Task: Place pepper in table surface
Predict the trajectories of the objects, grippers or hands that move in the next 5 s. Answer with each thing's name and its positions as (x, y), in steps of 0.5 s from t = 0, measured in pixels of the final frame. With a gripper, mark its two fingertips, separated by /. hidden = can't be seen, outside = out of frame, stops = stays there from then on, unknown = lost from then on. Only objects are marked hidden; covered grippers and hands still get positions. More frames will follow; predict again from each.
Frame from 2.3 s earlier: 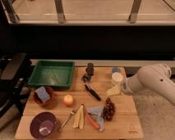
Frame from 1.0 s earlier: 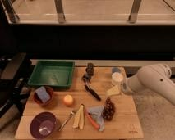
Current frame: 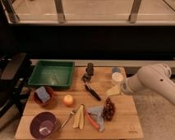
red chili pepper: (92, 120) (92, 120) (92, 120) (92, 120) (92, 120) (92, 120) (92, 120) (90, 121) (85, 125) (83, 126) (83, 126)
robot's right gripper: (127, 95)/(108, 96) (124, 96)/(106, 97) (107, 98)/(89, 103) (104, 107)/(87, 114) (100, 115)/(84, 124) (95, 120)/(79, 129) (94, 121)/(79, 130) (91, 124)/(82, 128) (87, 126)/(86, 126) (92, 120)/(90, 120) (97, 114)/(85, 118)

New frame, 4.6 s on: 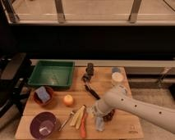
red chili pepper: (83, 126) (83, 126) (83, 126) (83, 126) (83, 126) (83, 126) (83, 126) (80, 127) (81, 124) (84, 114) (87, 101)
robot's right gripper: (93, 118)/(89, 119) (97, 115)/(83, 118) (96, 118)/(80, 122) (93, 122)/(77, 126) (89, 126)/(72, 130) (88, 126)/(71, 130) (87, 128)/(71, 131) (82, 129)/(77, 130) (81, 129)/(80, 129) (86, 116)/(85, 116) (90, 103)/(89, 103)

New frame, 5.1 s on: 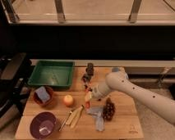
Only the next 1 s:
red chili pepper: (87, 98) (84, 96) (83, 95)
robot's right gripper: (89, 101)/(88, 101) (84, 99)/(79, 100) (88, 95)/(77, 99)

